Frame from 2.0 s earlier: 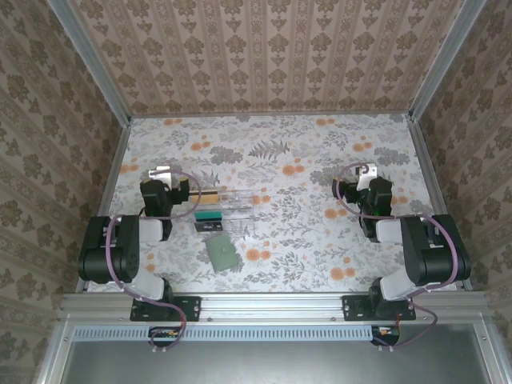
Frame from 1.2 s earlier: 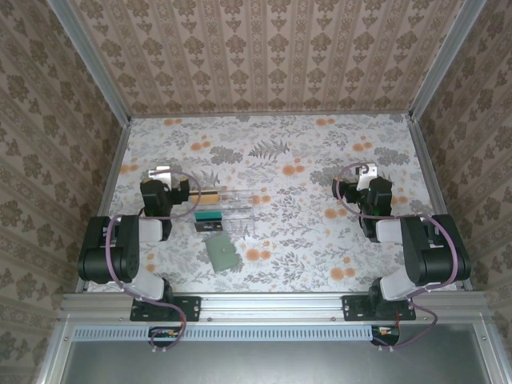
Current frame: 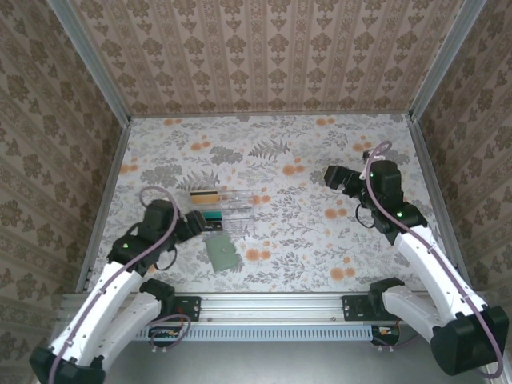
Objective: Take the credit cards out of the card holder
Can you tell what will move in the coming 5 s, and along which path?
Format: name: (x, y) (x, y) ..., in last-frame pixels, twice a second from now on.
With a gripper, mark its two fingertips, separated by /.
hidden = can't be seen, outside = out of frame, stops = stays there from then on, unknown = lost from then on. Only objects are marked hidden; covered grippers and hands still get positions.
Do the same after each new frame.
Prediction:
green card holder: (222, 253) (222, 253) (234, 253) (254, 254) (259, 254) stops
robot's left gripper: (176, 230)/(198, 219) (201, 250)/(225, 244) (217, 250)/(241, 246) (246, 246)/(270, 243) (232, 233)/(257, 224) (194, 238)/(217, 226) (195, 243)/(218, 232) (195, 244)/(217, 233) (196, 245)/(218, 234) (210, 247)/(225, 238) (210, 246)/(225, 236)
robot's right gripper: (330, 170)/(356, 177) (317, 191)/(344, 194) (320, 196)/(348, 199) (325, 203)/(352, 206) (306, 229)/(334, 230) (271, 246)/(286, 243) (257, 253)/(268, 250) (258, 255)/(269, 252) (263, 253)/(264, 253) (258, 247)/(265, 245) (260, 253)/(273, 248)

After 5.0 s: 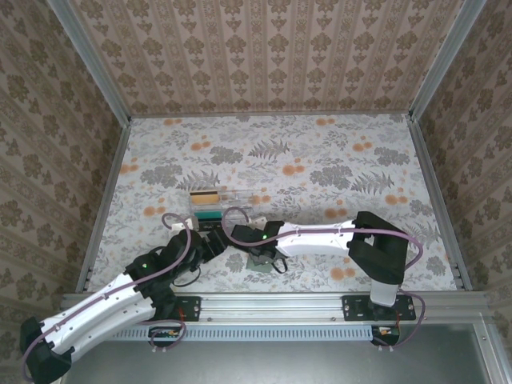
green card holder: (260, 254) (260, 254) (259, 255) (259, 255) (259, 255) (264, 255) (272, 254) (272, 254) (272, 254) (270, 253) (265, 251)
robot's left gripper: (210, 246)/(225, 236) (208, 246)/(224, 237) (208, 247)/(225, 238) (209, 246)/(226, 236) (223, 251)/(236, 245) (248, 256)/(260, 253) (256, 253)/(268, 251) (223, 247)/(236, 242) (220, 250)/(234, 244) (219, 251)/(234, 245) (225, 252)/(235, 248)
robot's right gripper: (261, 253)/(273, 248) (260, 254)/(270, 250) (262, 252)/(267, 250) (260, 252)/(270, 249) (264, 260)/(279, 257) (271, 251)/(288, 250) (277, 248)/(292, 247) (269, 250)/(280, 248) (269, 255)/(281, 253) (274, 253)/(277, 252) (270, 249)/(270, 249)

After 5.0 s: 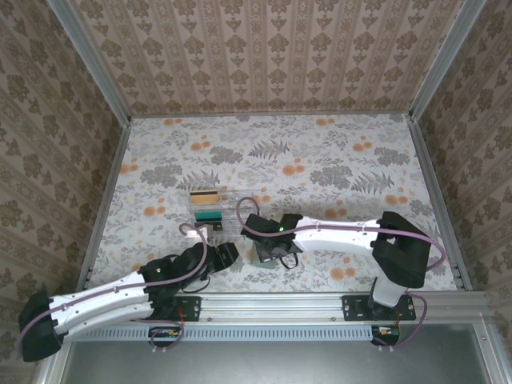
robot's left gripper: (224, 252)/(235, 248) (250, 246)/(250, 246) (252, 252)/(252, 252) (247, 255)/(247, 255) (255, 240)/(255, 240) (264, 246)/(265, 246) (270, 248)/(270, 248) (250, 239)/(262, 235) (226, 232)/(244, 224) (229, 237)/(246, 230) (232, 238)/(244, 234)
robot's right gripper: (270, 249)/(271, 249) (264, 252)/(265, 252) (264, 254)/(264, 253) (277, 247)/(278, 247) (272, 254)/(272, 254) (273, 254)/(274, 254) (286, 251)/(286, 251) (288, 245)/(288, 245) (267, 239)/(268, 239) (292, 248)/(298, 247) (288, 231)/(300, 230)

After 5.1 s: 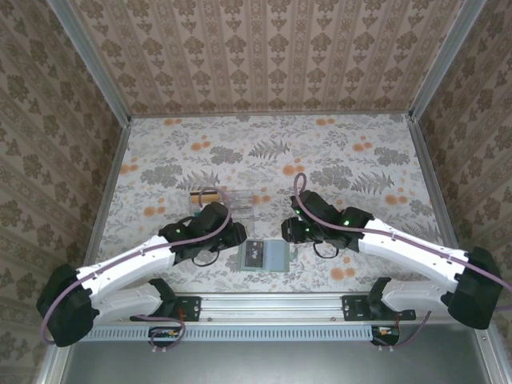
green card holder: (265, 255) (265, 255) (267, 255) (271, 256) (272, 255) (275, 256) stops
black credit card: (254, 254) (254, 254) (256, 254) (261, 255) (262, 254) (266, 255) (268, 256) stops
robot's left gripper: (232, 237)/(242, 233) (240, 245)/(245, 243) (243, 254)/(247, 253) (249, 254)/(250, 254) (250, 253)/(250, 253) stops
robot's right gripper: (285, 231)/(294, 229) (273, 245)/(277, 245) (266, 250)/(270, 250) (266, 251)/(271, 252) (271, 252)/(271, 252) (276, 250)/(276, 251) (277, 254)/(277, 254) (278, 253)/(278, 253) (286, 255)/(286, 255) (281, 252)/(286, 254) (280, 252)/(281, 252)

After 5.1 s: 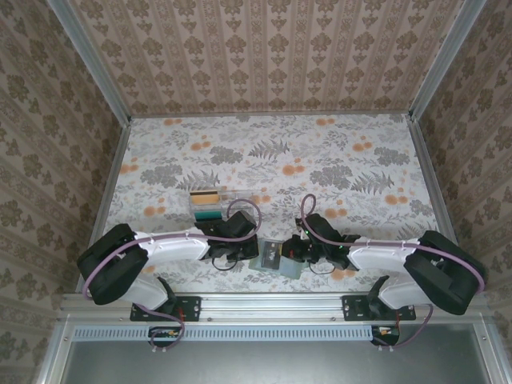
black credit card: (271, 255) (288, 256) (296, 256) (284, 242) (273, 228) (267, 217) (251, 214) (233, 214) (216, 220) (206, 233) (205, 237)
robot's left gripper: (254, 253)/(254, 253) (254, 253)/(254, 253) (241, 254)/(248, 253) (237, 233)/(249, 228) (240, 214)/(247, 209) (255, 210)/(259, 206) (261, 205)/(261, 205) (240, 203)/(240, 203) (214, 210)/(215, 210) (209, 218)/(209, 218) (213, 225)/(213, 226)
robot's right gripper: (281, 251)/(281, 251) (297, 252)/(297, 252) (303, 250)/(303, 250) (292, 237)/(292, 237) (277, 216)/(277, 216) (275, 209)/(275, 209) (275, 206)/(276, 206) (275, 207)/(292, 212) (278, 199)/(297, 201) (288, 190)/(308, 193) (284, 186)/(303, 191)

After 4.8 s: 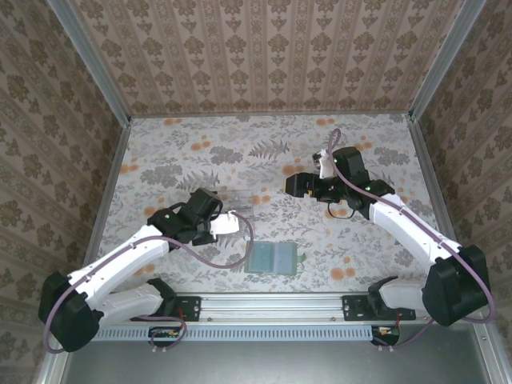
black credit card: (205, 238) (206, 237) (209, 234) (208, 227) (209, 225) (209, 225) hidden hidden hidden hidden (209, 225)
robot's left gripper: (212, 223)/(212, 223) (211, 226)/(211, 226) (214, 226)/(214, 227) (211, 217)/(212, 223) (209, 204)/(213, 213) (213, 192)/(228, 199) (234, 238)/(242, 238) (245, 244)/(250, 243) (249, 250)/(253, 249) (252, 254)/(257, 253) (249, 256)/(255, 255)
robot's right gripper: (285, 186)/(305, 190) (283, 186)/(303, 191) (282, 185)/(302, 190) (282, 186)/(301, 191) (282, 186)/(301, 191) (283, 225)/(292, 225) (287, 260)/(290, 259) (290, 256)/(292, 256) (285, 250)/(289, 250) (291, 256)/(295, 256) (289, 255)/(293, 255)

